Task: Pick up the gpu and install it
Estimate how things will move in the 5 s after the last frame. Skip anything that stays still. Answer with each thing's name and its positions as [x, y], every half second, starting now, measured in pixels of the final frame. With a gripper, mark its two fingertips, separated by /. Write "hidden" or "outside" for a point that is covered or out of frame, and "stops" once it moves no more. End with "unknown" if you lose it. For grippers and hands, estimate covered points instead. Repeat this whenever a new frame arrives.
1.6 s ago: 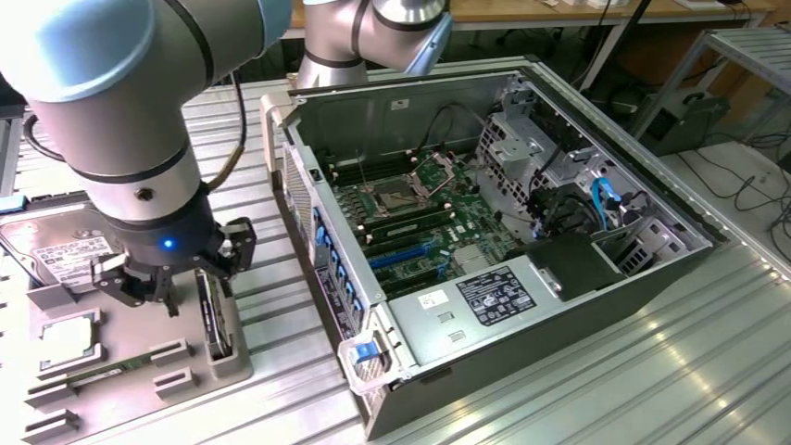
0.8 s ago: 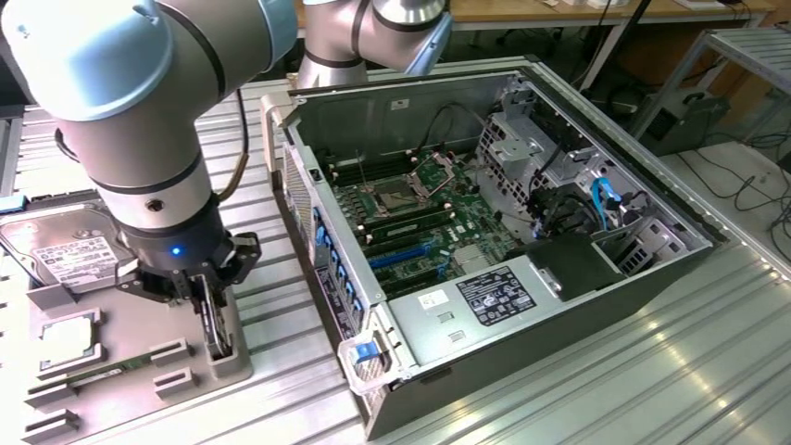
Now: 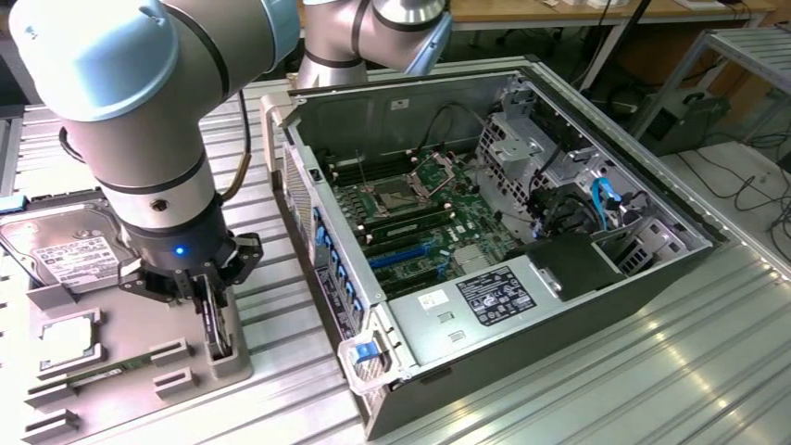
graphics card: [213, 310] [213, 310] [212, 310] [212, 308] [210, 305] [208, 301] [206, 297] [204, 294] [203, 290] [202, 287] [200, 282]
gripper: [221, 303]/[205, 307] [221, 303]/[205, 307] [221, 303]/[205, 307] [220, 300]/[204, 304] [219, 296]/[202, 300] [217, 290]/[200, 295] [216, 287]/[198, 291] [214, 283]/[197, 287] [213, 279]/[195, 284] [212, 276]/[194, 280] [210, 269]/[191, 274]

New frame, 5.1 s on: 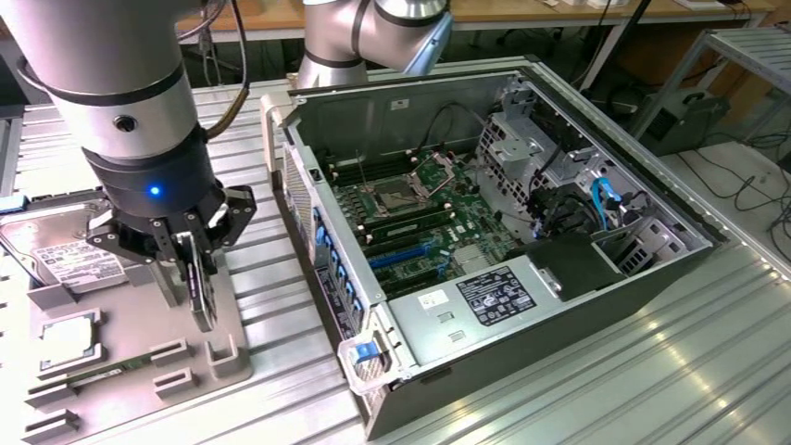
graphics card: [199, 281] [197, 277] [195, 271] [193, 265] [190, 257] [188, 254] [187, 250] [184, 240] [180, 229] [175, 217] [171, 206]
gripper: [209, 269]/[191, 273] [208, 264]/[189, 269] [206, 258]/[186, 263] [203, 251]/[183, 256] [201, 244]/[181, 249] [200, 242]/[180, 247] [198, 236]/[178, 241] [195, 226]/[173, 231] [191, 215]/[169, 220] [188, 207]/[165, 211] [185, 196]/[161, 201]

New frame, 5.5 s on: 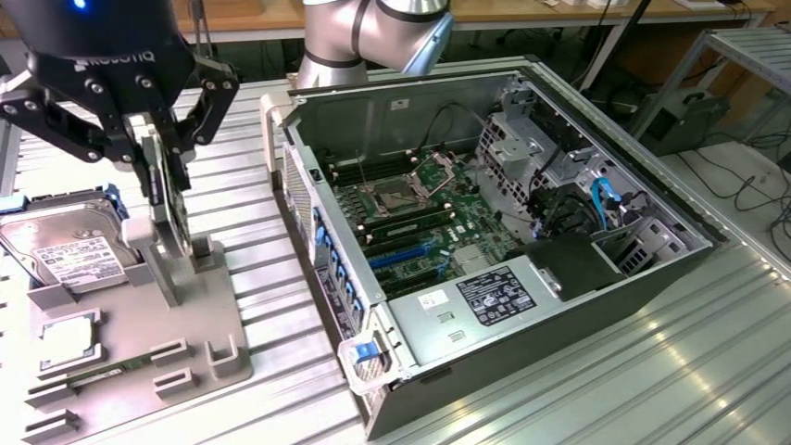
graphics card: [167, 194] [161, 178] [159, 174] [160, 173] [162, 172] [171, 170] [179, 169] [188, 167] [195, 165] [203, 163] [210, 162]
gripper: [179, 179]/[154, 184] [174, 165]/[148, 170] [173, 162]/[147, 166] [173, 161]/[147, 166] [177, 161]/[151, 165] [183, 160]/[158, 164] [192, 159]/[167, 163] [203, 157]/[178, 161] [211, 155]/[187, 160] [216, 155]/[191, 159] [223, 153]/[200, 158]

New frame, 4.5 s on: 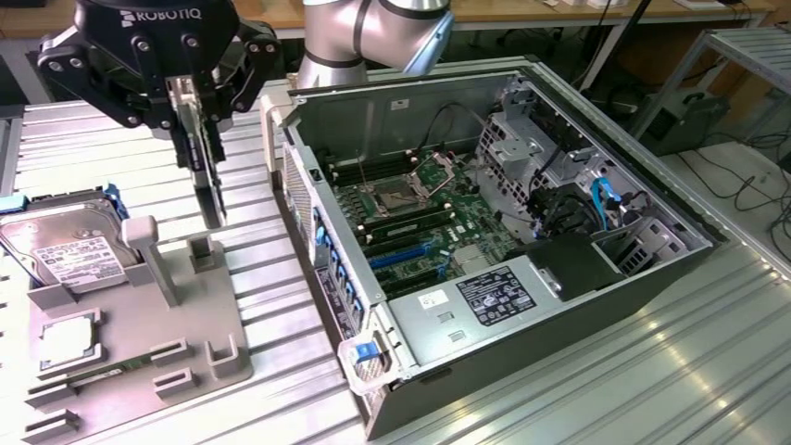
graphics card: [203, 163] [210, 162] [218, 160] [226, 159] [233, 158] [240, 157] [246, 156] [252, 155] [257, 154] [262, 153] [269, 152]
gripper: [216, 155]/[191, 159] [223, 153]/[200, 158] [230, 152]/[207, 156] [236, 151]/[213, 155] [244, 150]/[221, 154] [249, 149]/[226, 153] [255, 148]/[232, 152] [259, 148]/[237, 151] [264, 147]/[241, 151] [269, 146]/[247, 150] [274, 145]/[252, 149]

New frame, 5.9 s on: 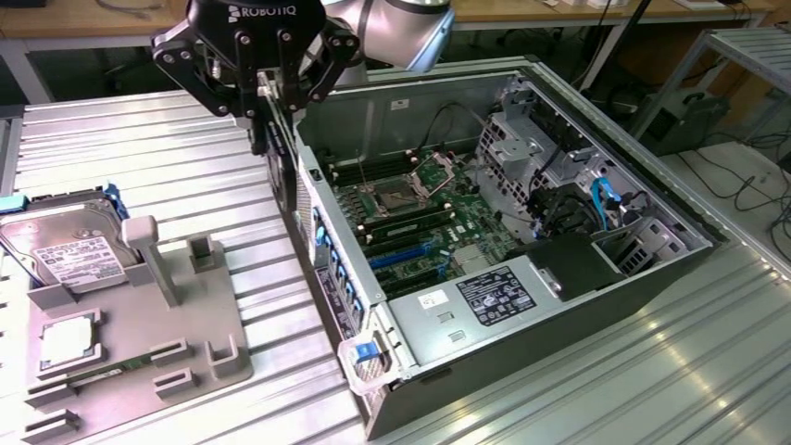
graphics card: [281, 151] [285, 150] [289, 150] [293, 149] [297, 149] [302, 149] [307, 148] [315, 147] [323, 146] [331, 146] [339, 145]
gripper: [287, 143]/[265, 147] [290, 143]/[269, 146] [293, 142]/[272, 146] [297, 142]/[276, 145] [302, 141]/[281, 145] [306, 140]/[285, 144] [310, 140]/[290, 143] [319, 138]/[299, 142] [326, 137]/[306, 141] [331, 136]/[312, 140] [339, 135]/[319, 139]

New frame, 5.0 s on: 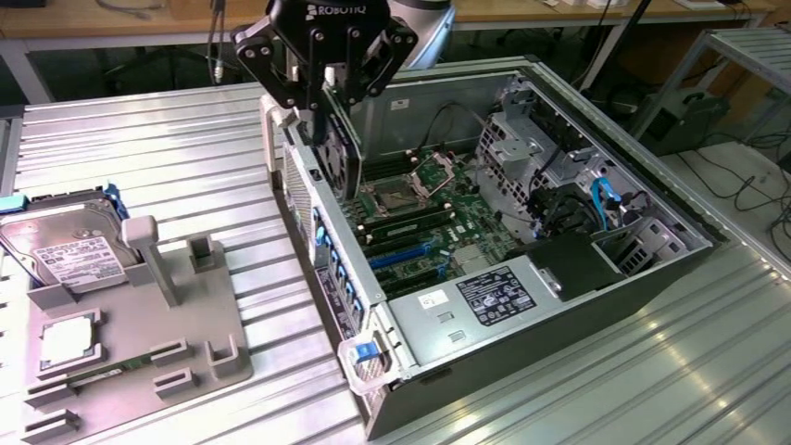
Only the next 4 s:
graphics card: [339, 145] [346, 144] [354, 143] [361, 142] [368, 142] [374, 141] [380, 140] [384, 139] [390, 138]
gripper: [339, 135]/[319, 139] [345, 134]/[325, 138] [353, 133]/[334, 136] [359, 132]/[340, 135] [366, 131]/[348, 134] [371, 130]/[353, 134] [376, 130]/[358, 133] [382, 129]/[364, 132] [387, 128]/[369, 131]

